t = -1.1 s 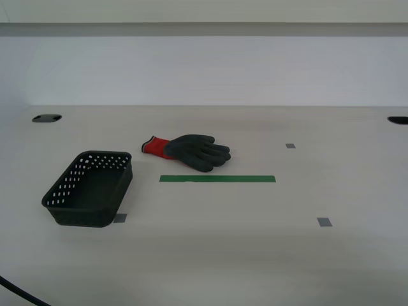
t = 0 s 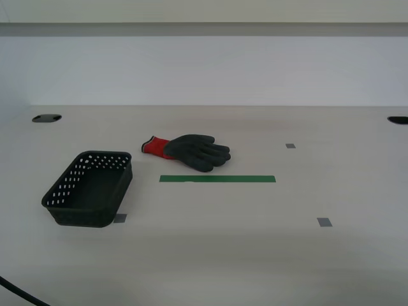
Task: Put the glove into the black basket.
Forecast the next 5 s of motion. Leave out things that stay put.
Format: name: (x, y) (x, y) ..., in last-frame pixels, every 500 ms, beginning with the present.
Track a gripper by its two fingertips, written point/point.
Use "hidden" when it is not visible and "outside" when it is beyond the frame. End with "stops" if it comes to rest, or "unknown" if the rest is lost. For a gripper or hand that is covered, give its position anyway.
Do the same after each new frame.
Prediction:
robot's left gripper: outside outside outside outside (187, 61)/(187, 61) (211, 121)/(211, 121) (217, 139)/(217, 139) (185, 142)/(185, 142) (189, 145)/(200, 147) (179, 156)/(196, 162) (184, 157)/(184, 157)

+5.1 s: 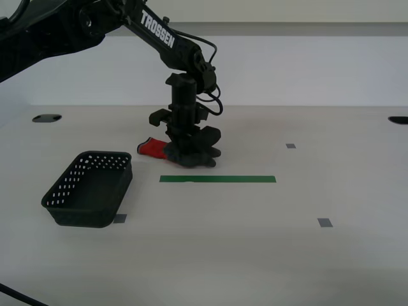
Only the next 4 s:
dark work glove with red cuff: (182, 152) (195, 108) (166, 67) (105, 87) (101, 138) (113, 160) (102, 162) (91, 164) (84, 166)
black perforated basket: (89, 189) (89, 189) (89, 189) (89, 189) (86, 189) (80, 189) stops
robot's left gripper: (184, 152)/(184, 152) (187, 103)/(187, 104) (159, 61)/(159, 61) (71, 84)/(71, 84) (90, 150)/(90, 150) (106, 156)/(106, 156) (77, 132)/(77, 132) (53, 137)/(75, 142) unknown

